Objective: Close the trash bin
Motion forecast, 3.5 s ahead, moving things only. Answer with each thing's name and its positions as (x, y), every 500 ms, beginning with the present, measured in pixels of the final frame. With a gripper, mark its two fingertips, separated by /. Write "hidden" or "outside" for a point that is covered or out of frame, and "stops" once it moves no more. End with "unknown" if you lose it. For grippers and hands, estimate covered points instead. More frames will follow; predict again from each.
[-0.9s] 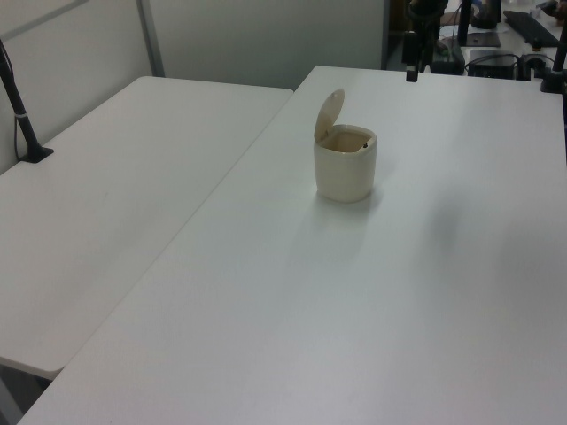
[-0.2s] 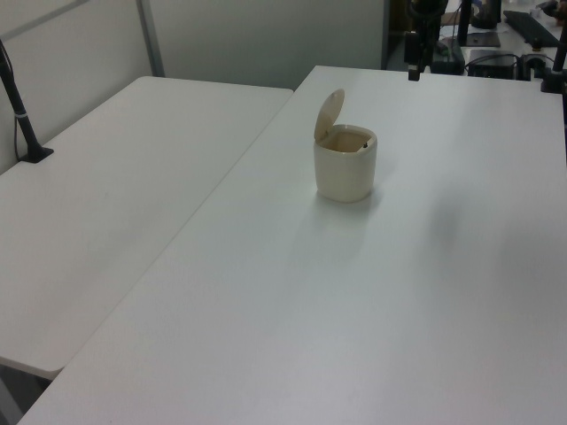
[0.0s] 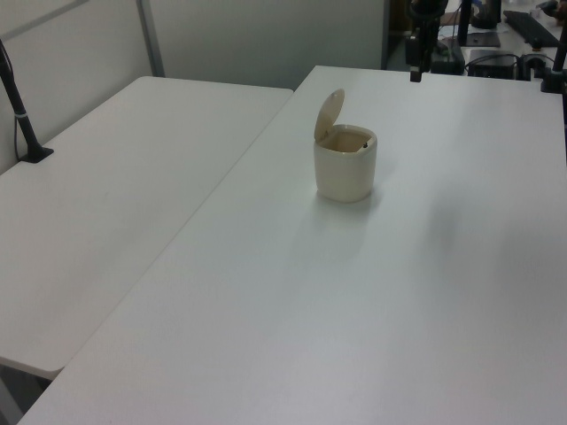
cream trash bin lid: (330, 115) (330, 115) (330, 115) (330, 116) (341, 131) (345, 138) stops
gripper: (424, 72)/(416, 82) (379, 80)/(379, 80) (330, 66)/(330, 67) (320, 93)/(320, 93) (349, 121)/(349, 121) (357, 143)/(357, 143) (368, 131)/(368, 132) (423, 75)/(415, 89)

